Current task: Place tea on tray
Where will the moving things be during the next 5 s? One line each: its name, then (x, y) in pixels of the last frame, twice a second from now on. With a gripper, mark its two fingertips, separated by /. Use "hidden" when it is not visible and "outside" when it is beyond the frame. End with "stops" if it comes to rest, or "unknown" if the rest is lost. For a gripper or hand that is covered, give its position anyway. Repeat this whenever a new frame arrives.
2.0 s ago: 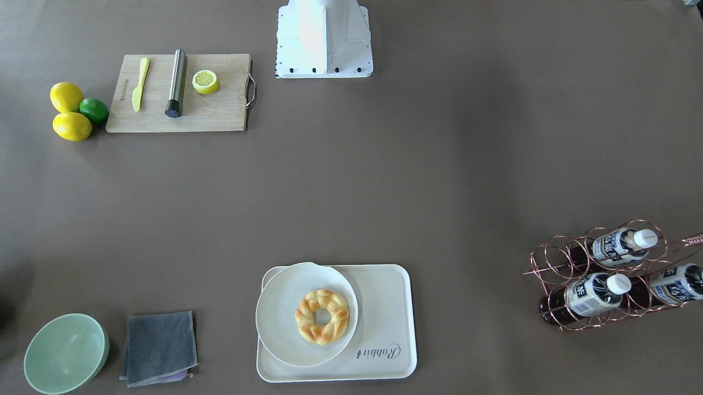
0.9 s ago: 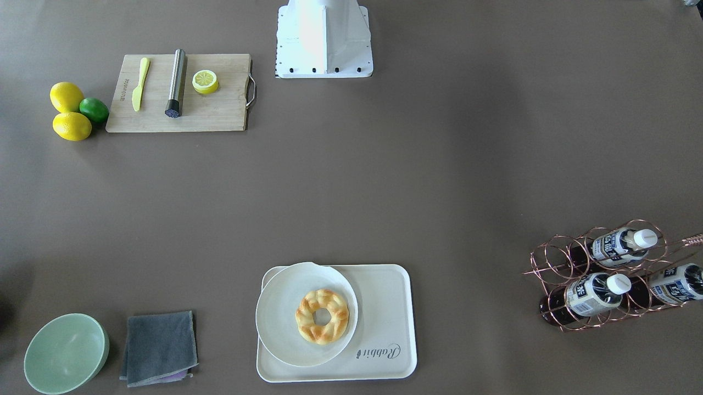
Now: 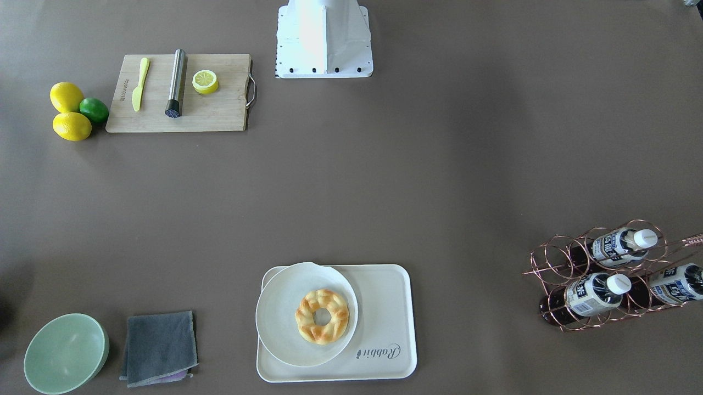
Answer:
robot's left gripper: outside outside outside outside outside/(689, 145) (702, 180)/(660, 176) (672, 208)/(630, 205) (673, 231)/(633, 227) (664, 238)/(626, 235) (651, 241)/(623, 238) (646, 242)/(627, 240)

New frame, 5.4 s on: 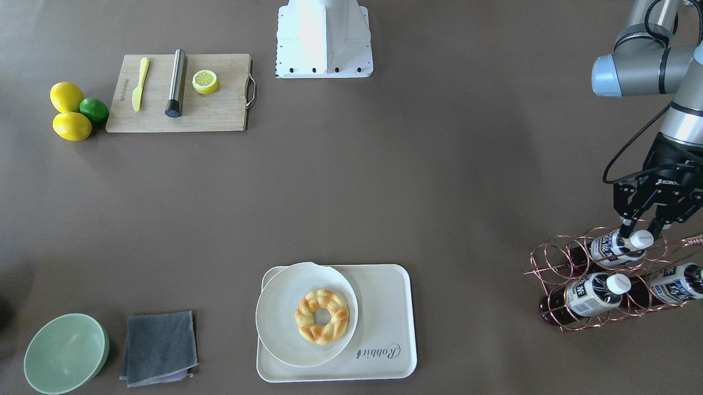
dark tea bottle with white cap: (607, 250) (609, 250) (611, 249) (622, 247) (634, 246) (644, 240) (644, 214) (589, 191) (486, 171) (392, 153) (369, 148)
robot's left gripper: (656, 242)/(624, 238) (653, 243)/(629, 241) (656, 246)/(630, 243) (660, 250)/(641, 248) (696, 249)/(674, 246) outside/(701, 213) outside/(693, 185) (615, 168)/(594, 166) (460, 138)/(441, 138) (371, 131)/(354, 130) (348, 125)/(332, 124)

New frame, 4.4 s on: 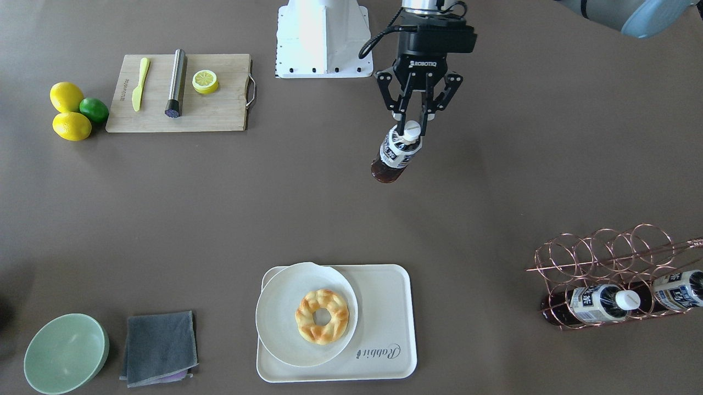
dark tea bottle with white cap: (395, 154) (372, 149) (348, 144) (331, 140) (328, 137) (326, 136) (326, 136) (326, 136) (326, 136) (327, 136) (332, 139)
robot's left gripper: (378, 131)/(360, 131) (349, 125)/(333, 125) (344, 121)/(327, 120) (356, 118)/(320, 117) (379, 114)/(333, 111) (495, 150)/(442, 143) (634, 173)/(575, 161) outside/(646, 152) outside/(655, 152) stops
robot's right gripper: outside outside outside outside (59, 150)/(13, 173) (197, 137)/(153, 154) (303, 99)/(260, 106) (330, 93)/(290, 97) (339, 102)/(303, 106) (338, 110)/(311, 112) (336, 110)/(320, 112)

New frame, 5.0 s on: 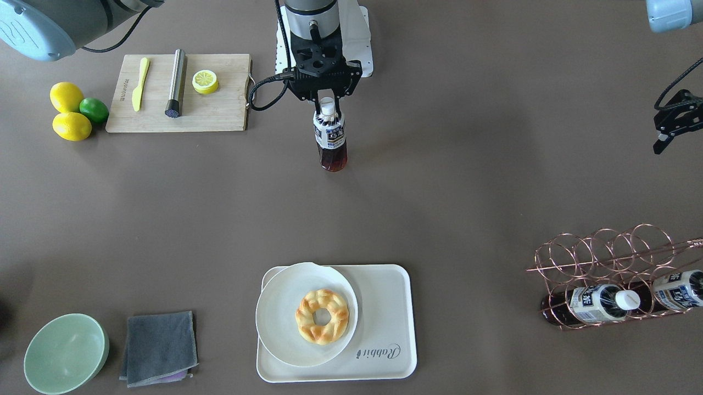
dark tea bottle with white cap: (331, 137) (350, 188) (370, 240) (389, 289) (389, 287) (388, 287) (382, 293) stops
robot's left gripper: outside/(659, 153) outside/(666, 148) outside/(699, 132) outside outside outside outside outside outside outside outside
robot's right gripper: (336, 110)/(320, 112) (357, 140)/(339, 142) (387, 215)/(367, 217) (407, 267)/(387, 269) (407, 272)/(387, 273) (409, 273)/(390, 275) (417, 270)/(384, 273) (419, 269)/(380, 273) (320, 243)/(277, 251) (175, 223)/(127, 238) outside

